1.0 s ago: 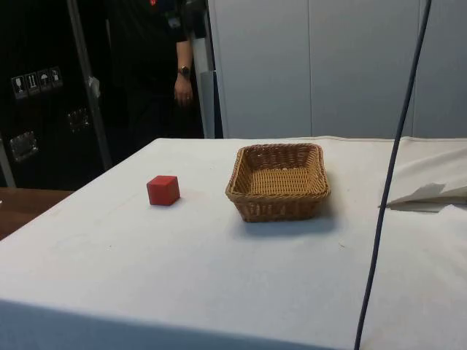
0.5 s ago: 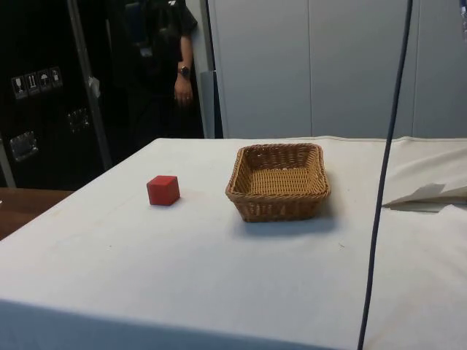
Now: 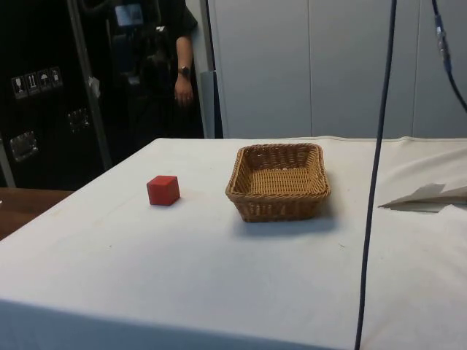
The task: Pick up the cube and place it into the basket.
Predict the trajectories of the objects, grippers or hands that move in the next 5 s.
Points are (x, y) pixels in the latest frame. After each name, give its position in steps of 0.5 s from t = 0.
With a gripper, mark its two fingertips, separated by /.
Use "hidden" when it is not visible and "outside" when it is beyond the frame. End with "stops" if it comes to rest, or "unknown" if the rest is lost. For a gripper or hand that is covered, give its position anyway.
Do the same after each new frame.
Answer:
red cube: (163, 190) (163, 190) (163, 190) (163, 190) (163, 190) (163, 190) (164, 190) (165, 190) (167, 186) (175, 169) (184, 151)
black robot gripper: (138, 101)/(164, 87) (133, 127)/(159, 111) (139, 143)/(165, 128) (144, 154)/(169, 138) (148, 174)/(174, 155) (150, 189)/(177, 169) (153, 193)/(177, 174) (156, 197)/(176, 179) (160, 196)/(177, 179) (168, 179)/(185, 162) (177, 161)/(194, 145)

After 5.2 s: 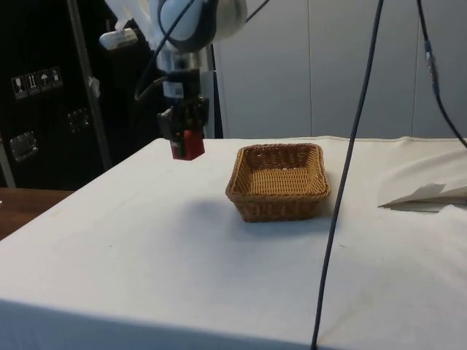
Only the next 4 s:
red cube: (187, 144) (204, 140) (222, 137) (240, 136) (260, 139) (274, 153) (278, 161) (282, 169) (285, 176)
black robot gripper: (180, 154)/(197, 139) (199, 150)/(214, 135) (216, 147)/(231, 132) (234, 145)/(249, 131) (254, 149)/(269, 134) (268, 163)/(283, 147) (269, 168)/(287, 151) (270, 173)/(291, 155) (271, 177)/(294, 159)

